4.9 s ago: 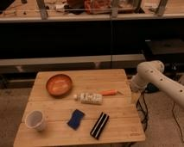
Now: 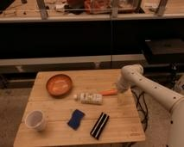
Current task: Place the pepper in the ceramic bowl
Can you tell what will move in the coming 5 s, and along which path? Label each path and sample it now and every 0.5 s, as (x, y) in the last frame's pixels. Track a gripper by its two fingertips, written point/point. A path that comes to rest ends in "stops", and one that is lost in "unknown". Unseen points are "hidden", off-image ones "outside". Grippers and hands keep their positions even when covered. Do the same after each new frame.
robot's right gripper: (118, 100)/(113, 85) (117, 100)/(112, 85) (117, 100)/(112, 85) (117, 100)/(111, 85) (116, 100)/(111, 85) (116, 99)/(111, 84) (116, 99)/(110, 84) (116, 98)/(110, 84) stops

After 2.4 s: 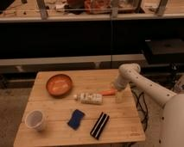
orange pepper: (109, 93) (109, 93) (109, 93) (109, 93) (109, 93) (109, 93) (109, 93) (108, 92) (106, 92) (104, 91) (102, 91)
robot's right gripper: (116, 99)/(111, 85) (116, 99)/(110, 84) (116, 98)/(110, 84) (115, 98)/(110, 84) (115, 98)/(110, 83) (115, 97)/(109, 83) (115, 97)/(109, 83) (115, 96)/(109, 83) (114, 96)/(109, 82) (114, 96)/(108, 82) (113, 94)/(108, 83)

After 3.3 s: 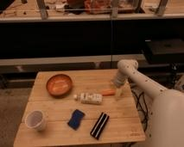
orange pepper: (109, 93) (107, 92) (105, 91) (103, 91) (101, 90) (99, 90) (97, 89) (95, 88) (93, 88) (91, 87) (89, 87)
robot's right gripper: (115, 97)/(109, 83) (115, 96)/(109, 82) (114, 96)/(108, 82) (114, 95)/(108, 82) (113, 94)/(108, 83) (112, 89)/(110, 85) (109, 86)/(108, 84) (105, 85)/(104, 83) (104, 87)/(101, 81) (99, 86)/(96, 80) (93, 83)/(92, 81)

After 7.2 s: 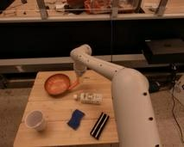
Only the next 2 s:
orange pepper: (75, 84) (74, 83) (73, 80) (70, 78) (68, 76)
robot's right gripper: (78, 79)/(77, 77) (77, 78)/(76, 76) (77, 74)/(76, 73) (74, 71)/(73, 69) (72, 70)/(70, 68)

